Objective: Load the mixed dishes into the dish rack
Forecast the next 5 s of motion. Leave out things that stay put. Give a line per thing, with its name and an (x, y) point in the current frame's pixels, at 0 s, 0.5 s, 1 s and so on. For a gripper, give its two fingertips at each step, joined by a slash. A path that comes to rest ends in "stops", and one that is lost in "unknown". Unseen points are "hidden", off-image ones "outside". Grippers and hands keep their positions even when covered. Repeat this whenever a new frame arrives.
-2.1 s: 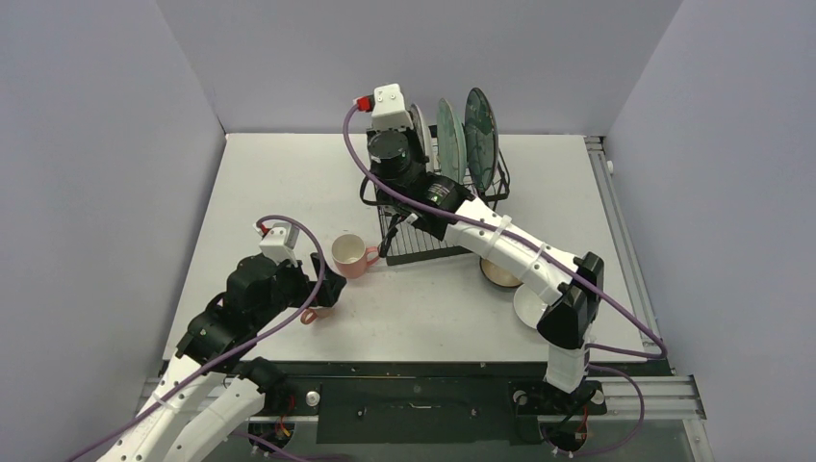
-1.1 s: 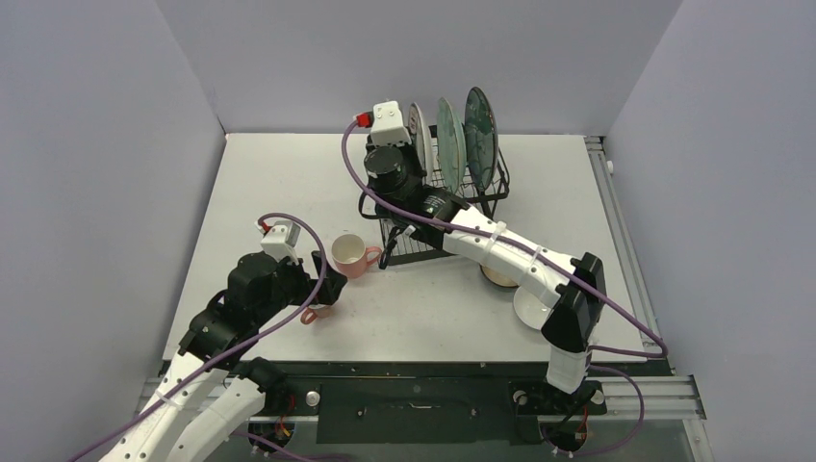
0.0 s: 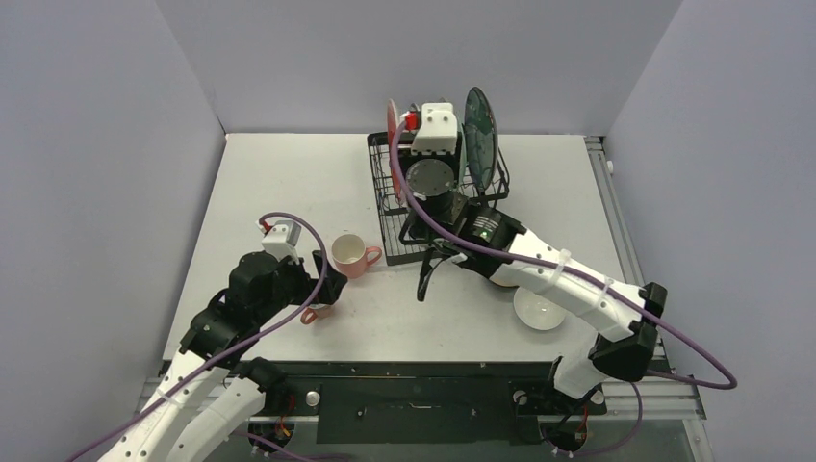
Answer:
small patterned terracotta mug: (320, 306) (320, 306) (320, 306) (320, 306) (320, 306) (321, 309) (335, 309) (351, 309) (366, 303) (380, 297) (385, 299)
robot's left gripper: (311, 275)/(345, 276) (304, 280)/(340, 276) (309, 292)/(345, 285) (319, 299)/(349, 293) (327, 301)/(343, 297) (334, 298)/(335, 298) (338, 299)/(339, 299) (356, 297)/(357, 296) (376, 276)/(376, 276) stops
robot's right gripper: (417, 142)/(435, 142) (445, 189)/(464, 187) (457, 236)/(473, 233) (461, 263)/(474, 261) (460, 275)/(470, 273) (459, 279)/(468, 277) (458, 285)/(469, 284) (443, 298)/(459, 295) (434, 301)/(449, 298) (431, 310)/(443, 293) (423, 309)/(436, 280)

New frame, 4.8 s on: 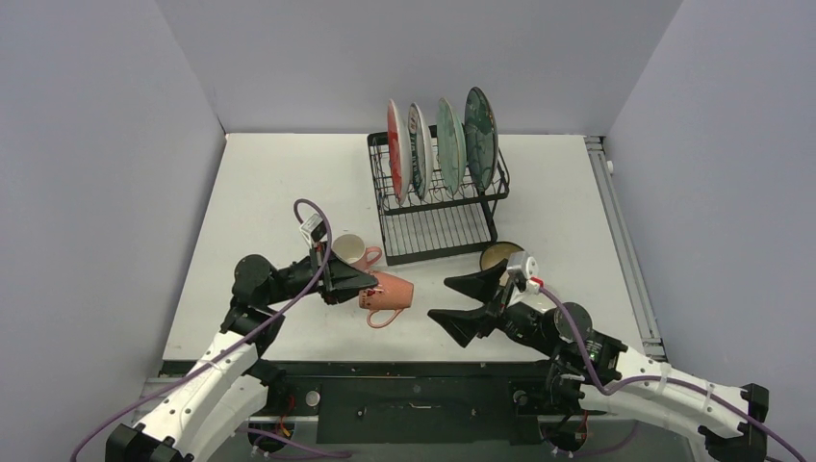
small patterned terracotta mug: (386, 296) (384, 304) (382, 310) (380, 312) (379, 313) (379, 313) (378, 314) (387, 311) (400, 308) (409, 310) (417, 312)
robot's left gripper: (378, 279)/(378, 278) (374, 285)/(373, 285) (372, 292)/(372, 292) (372, 295)/(372, 294) (371, 295)/(371, 295) (371, 295)/(370, 295) (371, 297)/(370, 296) (373, 301)/(370, 295) (376, 304)/(374, 295) (375, 301)/(376, 293) (369, 311)/(374, 305)
robot's right gripper: (428, 309)/(440, 284) (420, 317)/(433, 281) (404, 341)/(410, 303) (399, 329)/(403, 296) (393, 326)/(394, 302) (391, 325)/(392, 303) (383, 326)/(384, 303) (385, 327)/(386, 302) (404, 324)/(407, 298) (412, 328)/(418, 302) (422, 328)/(432, 306)

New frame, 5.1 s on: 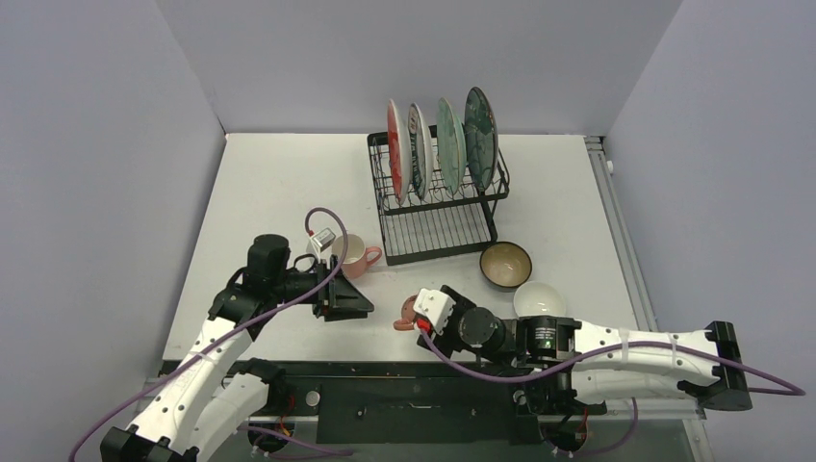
small patterned terracotta mug: (418, 313) (420, 306) (425, 298) (424, 292) (421, 280) (420, 266) (419, 259) (417, 257) (417, 259) (416, 263) (415, 269)
robot's left gripper: (368, 311)/(373, 306) (366, 317)/(372, 311) (365, 318)/(371, 313) (365, 321)/(371, 316) (364, 323)/(371, 318) stops
robot's right gripper: (421, 329)/(432, 308) (411, 314)/(428, 298) (421, 307)/(441, 295) (422, 312)/(440, 302) (418, 291)/(437, 284) (414, 270)/(433, 264) (411, 256)/(430, 251) (407, 247)/(426, 242) (408, 249)/(426, 244) (408, 252)/(426, 247) (405, 254)/(423, 250)

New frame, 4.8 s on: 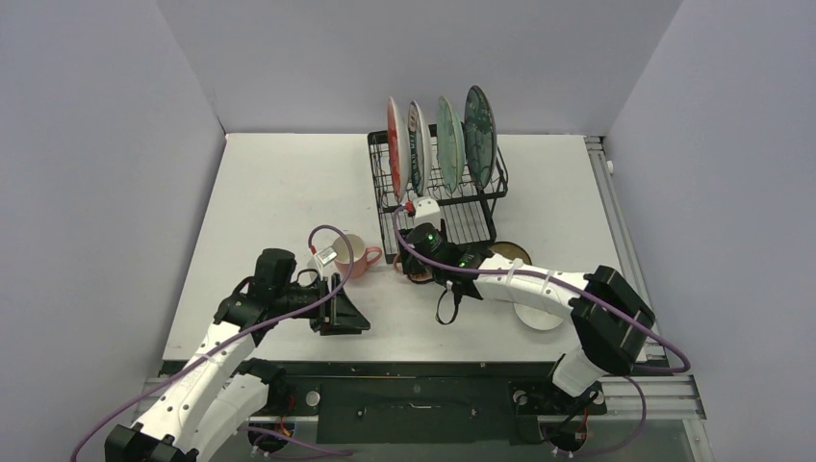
small patterned terracotta mug: (416, 267) (415, 274) (414, 280) (414, 287) (414, 288) (413, 288) hidden hidden hidden (421, 265) (424, 248)
robot's left gripper: (363, 329)/(370, 324) (363, 331)/(369, 326) (363, 331)/(370, 326) (363, 331)/(370, 326) (363, 331)/(370, 326) (362, 331)/(369, 327) (362, 331)/(369, 327) (363, 331)/(370, 327) (363, 331)/(370, 327) (363, 326)/(370, 322) (360, 310)/(368, 309)
robot's right gripper: (406, 254)/(424, 249) (409, 267)/(426, 262) (406, 270)/(424, 266) (406, 286)/(424, 281) (409, 292)/(427, 288) (408, 292)/(425, 287) (401, 292)/(424, 285) (401, 285)/(422, 279) (403, 284)/(421, 279) (416, 262)/(436, 258) (420, 242)/(441, 239)

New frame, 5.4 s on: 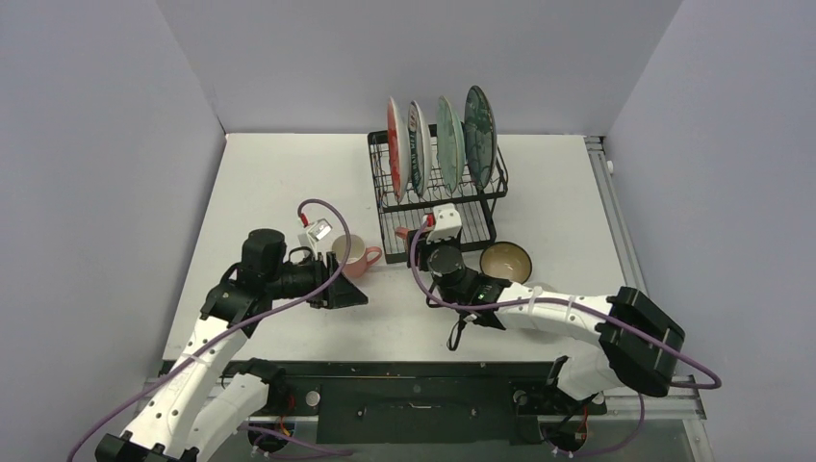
small patterned terracotta mug: (417, 239) (413, 235) (409, 231) stops
robot's left gripper: (359, 296)/(367, 297) (355, 293)/(364, 294) (355, 291)/(364, 292) (355, 291)/(364, 292) (355, 291)/(364, 292) (355, 291)/(364, 292) (353, 291)/(364, 291) (345, 288)/(367, 288) (324, 278)/(353, 273) (313, 271)/(345, 261) (311, 258)/(343, 246)
robot's right gripper: (411, 236)/(431, 232) (402, 229)/(421, 225) (401, 228)/(420, 223) (402, 228)/(421, 223) (403, 231)/(422, 227) (395, 223)/(421, 220) (399, 226)/(424, 222) (406, 242)/(431, 237) (416, 248)/(445, 241) (443, 263)/(472, 257) (450, 281)/(476, 273)

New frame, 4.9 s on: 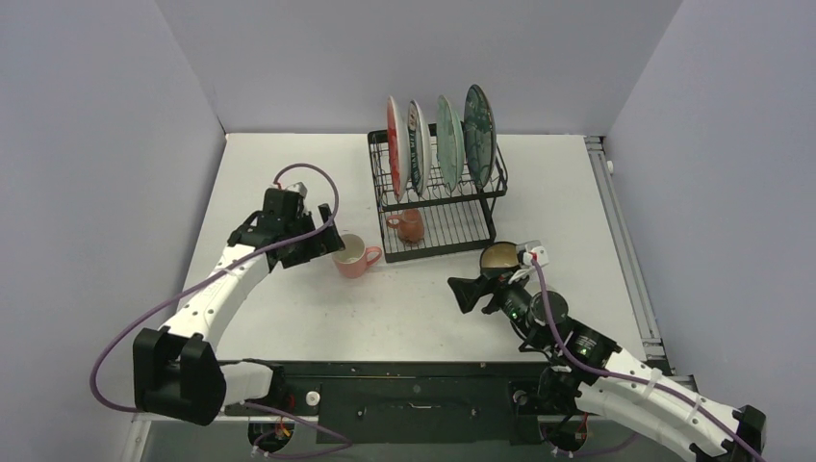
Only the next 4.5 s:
large pink mug with cream interior: (353, 255) (353, 255) (353, 256) (355, 258) (365, 267) (375, 275) (383, 278) (383, 275) (379, 279) (377, 282)
robot's left gripper: (311, 258)/(343, 246) (318, 254)/(340, 246) (329, 256)/(338, 253) (336, 258)/(336, 258) (339, 265)/(339, 265) (350, 278)/(350, 278) (368, 280)/(368, 280) (373, 277)/(373, 277) (371, 281)/(371, 281) (370, 286)/(370, 285)
robot's right gripper: (449, 279)/(476, 271) (453, 291)/(481, 282) (451, 295)/(480, 287) (445, 302)/(473, 294) (447, 301)/(476, 293) (448, 297)/(476, 287) (443, 300)/(466, 279) (431, 308)/(448, 273) (420, 314)/(437, 271) (402, 325)/(416, 277)

